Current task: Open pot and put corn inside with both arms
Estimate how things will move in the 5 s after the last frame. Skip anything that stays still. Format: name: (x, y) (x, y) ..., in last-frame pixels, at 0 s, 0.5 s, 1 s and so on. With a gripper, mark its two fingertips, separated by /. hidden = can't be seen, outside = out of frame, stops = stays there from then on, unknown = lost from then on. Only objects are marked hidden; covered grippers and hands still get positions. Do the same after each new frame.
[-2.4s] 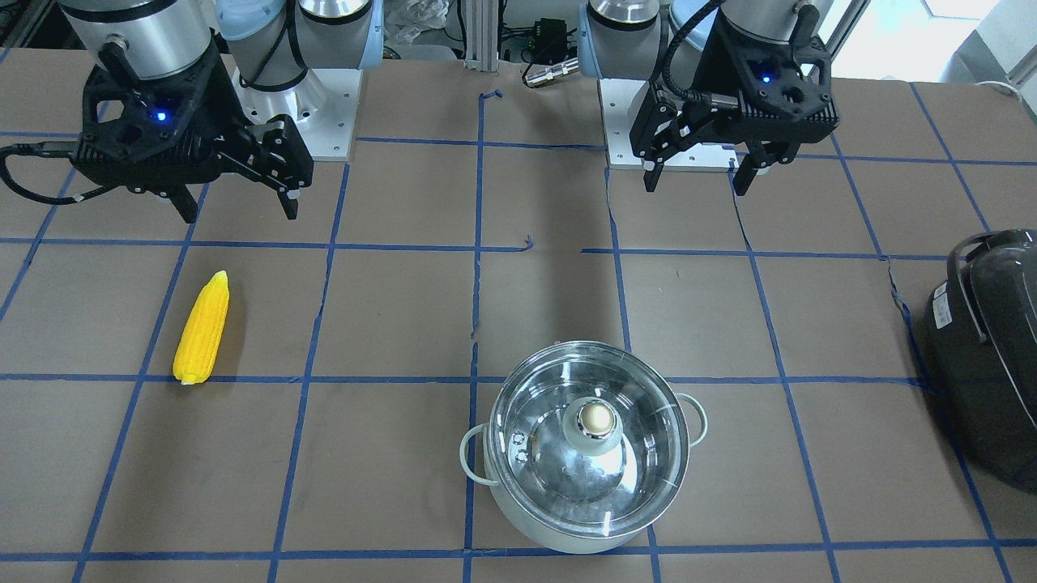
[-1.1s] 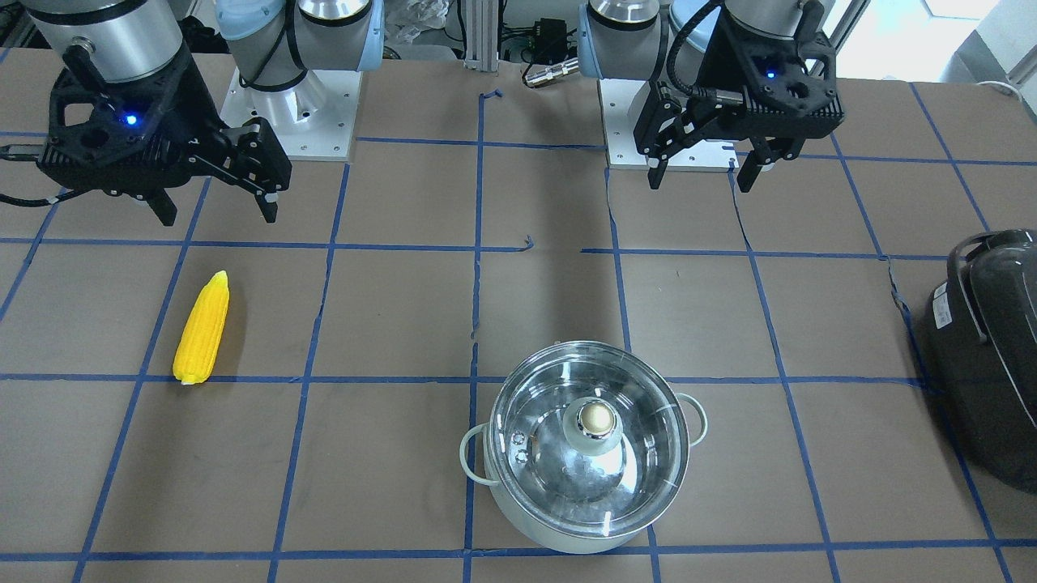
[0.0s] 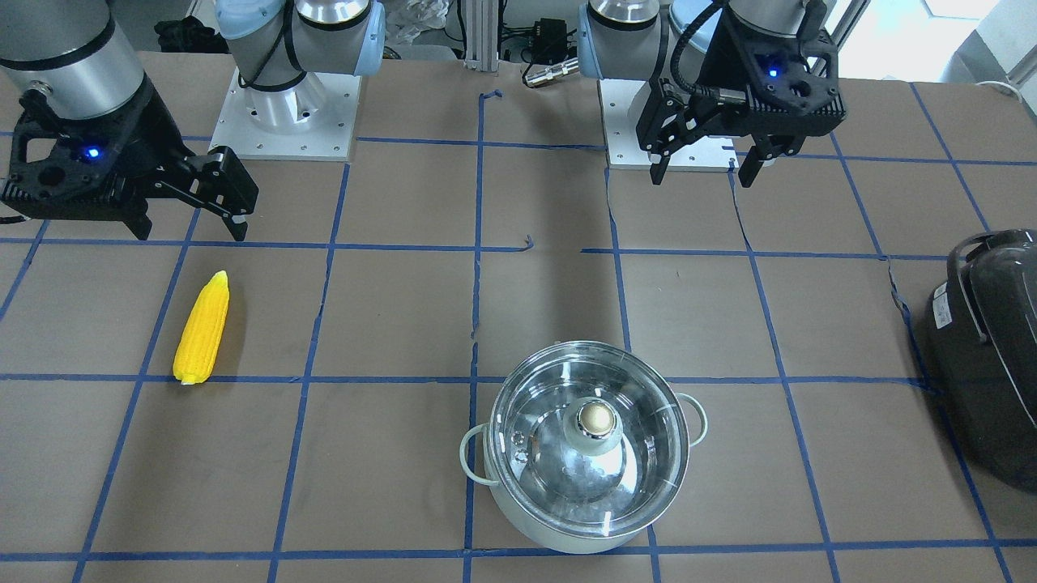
yellow corn cob: (203, 329) (203, 329) (203, 329) (203, 329) (203, 329) (203, 329) (203, 329) (203, 329) (203, 329) (204, 330) (274, 349)
glass pot lid with knob: (590, 436) (590, 436) (590, 436) (590, 436) (590, 436) (590, 436) (590, 436) (645, 438) (700, 441) (804, 433) (806, 421)
robot's left gripper: (739, 183)/(658, 181) (739, 187)/(659, 184) (738, 218)/(657, 217) (729, 281)/(649, 283) (668, 391)/(591, 397) (638, 427)/(565, 432) (620, 423)/(558, 426) (618, 425)/(577, 426) (726, 424)/(683, 423) (862, 425)/(822, 418) (850, 410)/(817, 403)
robot's right gripper: (242, 235)/(153, 233) (246, 226)/(156, 225) (275, 215)/(184, 218) (262, 238)/(173, 243) (211, 324)/(135, 323) (231, 348)/(167, 346) (237, 349)/(177, 349) (231, 343)/(171, 345) (228, 346)/(179, 348) (219, 354)/(197, 355) (222, 372)/(207, 374)

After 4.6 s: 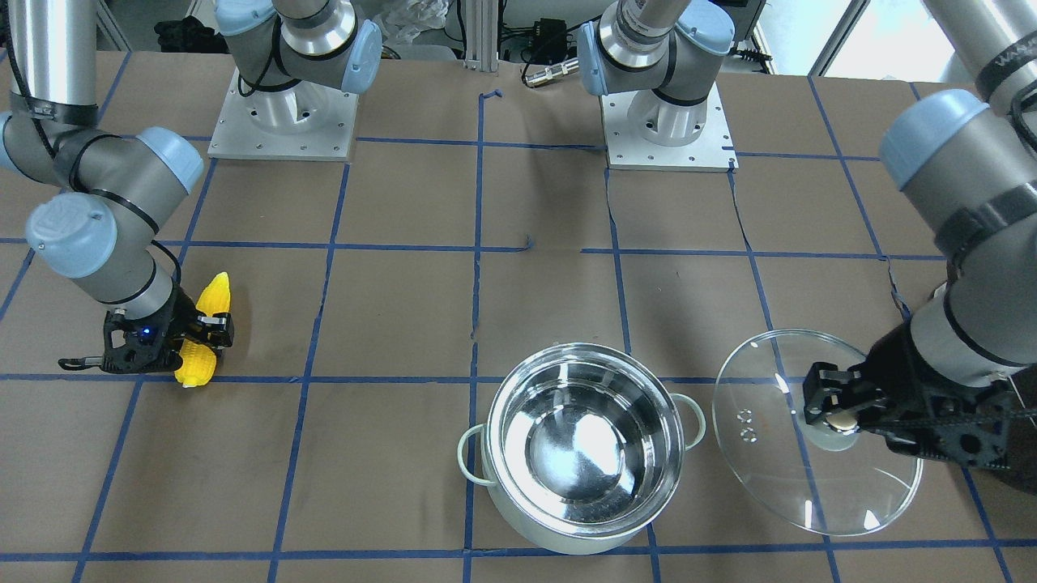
yellow corn cob: (204, 330) (286, 352) (368, 373) (457, 397) (556, 424) (587, 433) (591, 441) (591, 448) stops
glass pot lid with knob: (818, 432) (804, 419) (791, 406) (783, 398) stops
robot's left gripper: (872, 426)/(833, 419) (841, 404)/(809, 397) (804, 387)/(774, 380) (838, 396)/(780, 384) (880, 354)/(811, 334) (866, 245)/(789, 220) (778, 189)/(699, 175) (705, 178)/(627, 173) (702, 186)/(622, 177) (714, 206)/(630, 192) (729, 206)/(644, 193)
robot's right gripper: (217, 357)/(196, 358) (228, 375)/(213, 377) (327, 400)/(308, 402) (493, 438)/(473, 439) (563, 459)/(544, 460) (596, 468)/(577, 469) (611, 470)/(582, 472) (635, 462)/(562, 468) (571, 429)/(497, 439) (371, 372)/(291, 385) (277, 264)/(189, 275)

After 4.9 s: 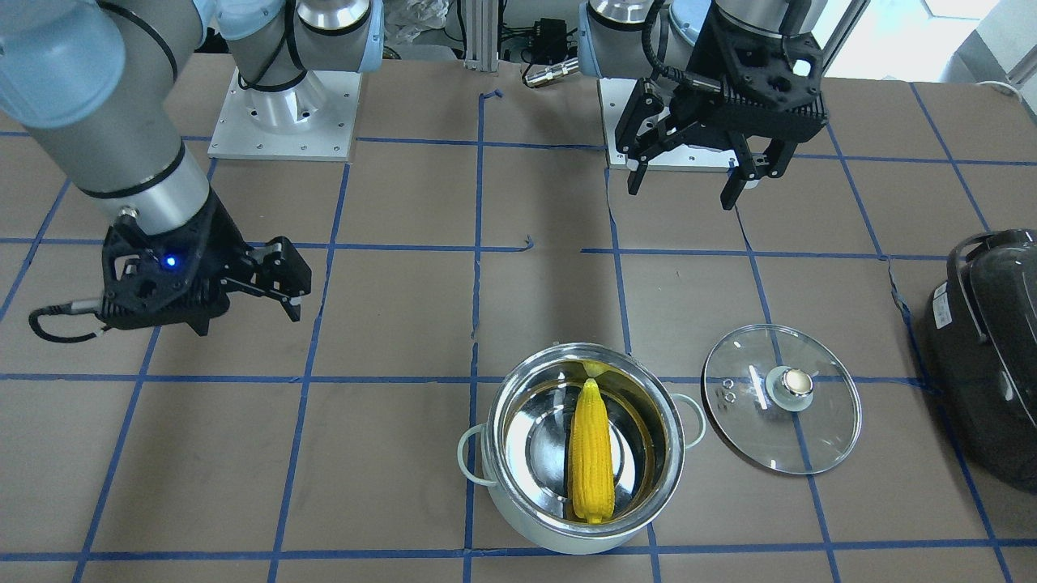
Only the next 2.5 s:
robot's right gripper: (287, 296)/(201, 308) (287, 225)/(196, 231) (284, 212)/(193, 214) (287, 204)/(196, 206) stops

